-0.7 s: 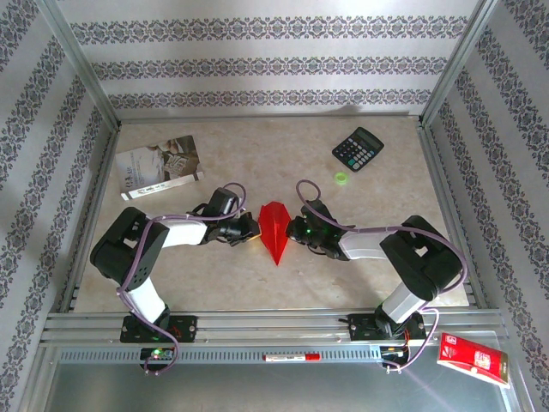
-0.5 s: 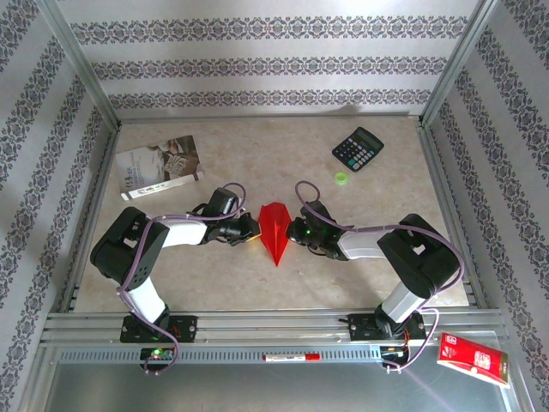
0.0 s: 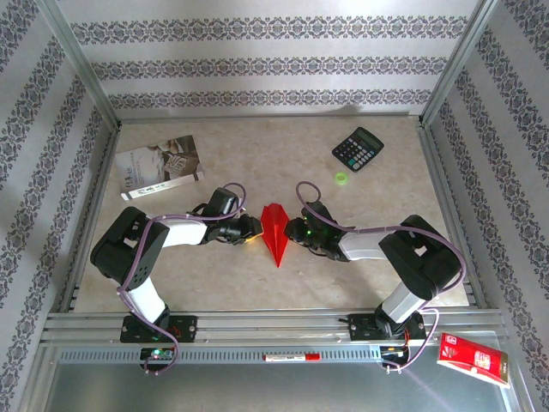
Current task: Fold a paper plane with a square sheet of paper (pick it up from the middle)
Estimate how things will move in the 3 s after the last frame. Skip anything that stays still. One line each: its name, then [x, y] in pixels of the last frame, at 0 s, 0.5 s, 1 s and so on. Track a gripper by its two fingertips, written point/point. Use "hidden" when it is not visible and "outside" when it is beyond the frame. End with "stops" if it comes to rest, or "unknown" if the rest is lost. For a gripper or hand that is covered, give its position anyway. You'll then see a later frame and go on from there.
robot's left gripper: [258, 234]/[262, 232] [247, 219]/[256, 214] [171, 189]/[201, 183] [152, 197]/[182, 194] [162, 196]/[191, 195] [165, 192]/[193, 193] [165, 192]/[194, 193]
robot's right gripper: [287, 229]/[292, 231] [295, 217]/[301, 221] [350, 183]/[381, 191] [367, 195]/[397, 199] [362, 188]/[392, 192] [360, 184]/[389, 187] [358, 184]/[388, 187]

